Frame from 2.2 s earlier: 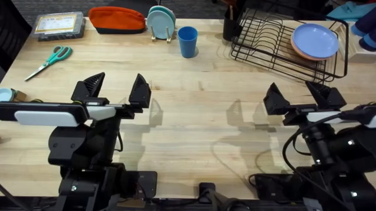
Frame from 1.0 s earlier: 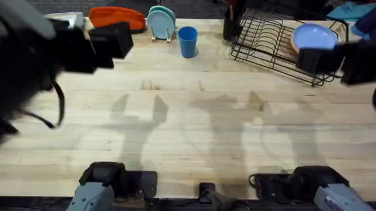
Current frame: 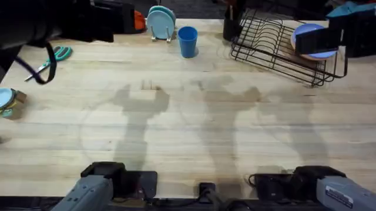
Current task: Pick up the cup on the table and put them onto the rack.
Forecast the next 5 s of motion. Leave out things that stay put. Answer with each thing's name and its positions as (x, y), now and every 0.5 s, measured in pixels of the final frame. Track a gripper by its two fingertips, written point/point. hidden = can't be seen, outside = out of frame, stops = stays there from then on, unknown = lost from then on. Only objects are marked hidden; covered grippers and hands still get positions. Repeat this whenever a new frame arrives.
blue plastic cup: (188, 42) (188, 42) (188, 42) (188, 42) (188, 42) (188, 41) (199, 37) (223, 30) (247, 23) (256, 5) (252, 19)
left gripper: (95, 18)/(132, 17) (120, 21)/(153, 20) (146, 24)/(174, 23) (163, 29)/(188, 28) (170, 36)/(186, 34) (177, 35)/(182, 35) (188, 31)/(192, 30) (212, 24)/(217, 23) (236, 17)/(241, 16) outside (240, 13)/(245, 13)

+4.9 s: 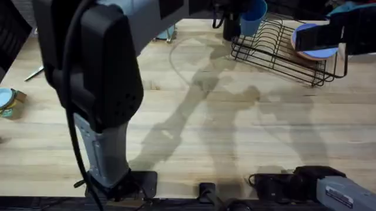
blue plastic cup: (253, 16) (246, 29) (243, 34) (243, 36) stops
left gripper: (241, 10)/(246, 10) (235, 25)/(240, 25) (233, 30)/(238, 30) (233, 32)/(238, 32) (234, 32)/(239, 32) (234, 33)/(241, 33) (231, 32)/(247, 33) (230, 31)/(249, 33) stops

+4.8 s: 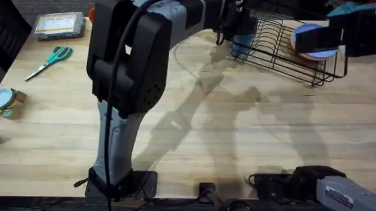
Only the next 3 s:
left gripper: (229, 30)/(251, 32) (227, 32)/(250, 33) (228, 25)/(252, 27) outside outside outside (142, 1)/(178, 6)

